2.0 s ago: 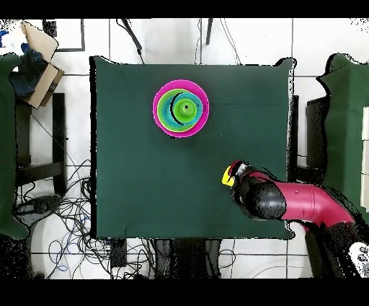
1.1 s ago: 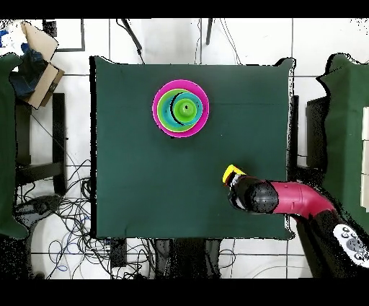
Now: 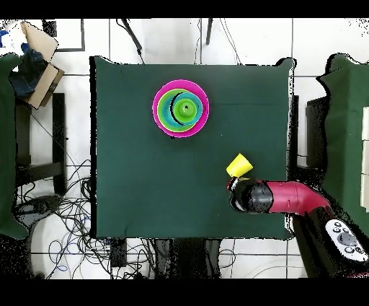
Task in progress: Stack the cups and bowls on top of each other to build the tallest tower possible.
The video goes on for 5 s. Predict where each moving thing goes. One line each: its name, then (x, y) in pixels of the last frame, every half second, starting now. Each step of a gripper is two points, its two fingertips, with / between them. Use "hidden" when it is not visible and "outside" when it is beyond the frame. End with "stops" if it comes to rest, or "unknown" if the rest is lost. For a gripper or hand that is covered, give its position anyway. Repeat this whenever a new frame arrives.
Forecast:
yellow cup: (239, 166) (236, 163) (229, 158) (220, 152) (216, 150) (219, 152) (224, 154) (226, 155) (225, 155) (223, 154) (217, 152)
gripper: (235, 182)/(245, 187) (239, 186)/(249, 192) (243, 185)/(252, 191) (241, 185)/(250, 191) (233, 183)/(243, 189) (231, 187)/(241, 192) (232, 187)/(242, 191) (241, 187)/(242, 187) (245, 185)/(245, 185) (241, 176)/(241, 176) (231, 155)/(231, 155)

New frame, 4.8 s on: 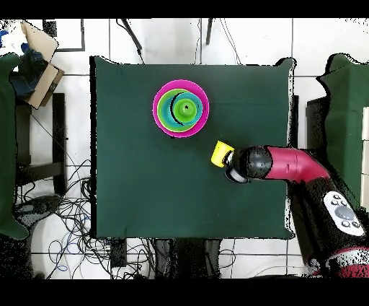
yellow cup: (222, 154) (210, 150) (204, 149) (204, 149) (214, 151) (226, 155) (233, 159) (234, 159) (229, 156) (222, 153) (217, 152)
blue cup: hidden (232, 150) (222, 134) (215, 115) (213, 103) (216, 100) (223, 100) (230, 98) (228, 92) (217, 91) (208, 92)
gripper: (235, 163)/(235, 163) (224, 143)/(224, 143) (212, 127)/(212, 127) (204, 106)/(204, 106) (202, 94)/(202, 94) (205, 91)/(205, 91) (215, 92)/(215, 92) (222, 87)/(222, 87) (220, 79)/(220, 79) (206, 80)/(206, 80) (197, 83)/(197, 83)

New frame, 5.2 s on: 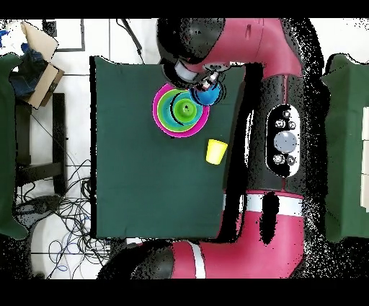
blue cup: (206, 92) (204, 92) (201, 94) (198, 93) (198, 89) (195, 88) (191, 89) (189, 90) (189, 94) (185, 99) (180, 100)
gripper: (195, 83)/(195, 83) (193, 84)/(193, 84) (191, 86)/(191, 86) (187, 86)/(187, 86) (189, 80)/(189, 80) (186, 78)/(186, 78) (182, 79)/(182, 79) (180, 79)/(180, 79) (183, 84)/(183, 84) (178, 90)/(178, 90) (171, 93)/(171, 93)

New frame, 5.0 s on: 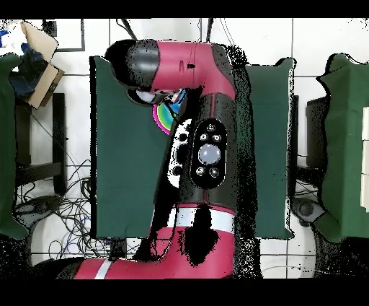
blue cup: (179, 100) (176, 102) (180, 102) (182, 103) (182, 103) (181, 103) (180, 103) (179, 103) (178, 104) (179, 106) (182, 108)
gripper: (171, 93)/(171, 93) (170, 96)/(170, 96) (174, 95)/(174, 95) (178, 95)/(178, 95) (177, 95)/(177, 95) (177, 92)/(177, 92) (177, 89)/(177, 89) (175, 88)/(175, 88) (175, 89)/(175, 89) (178, 94)/(178, 94) (181, 90)/(181, 90)

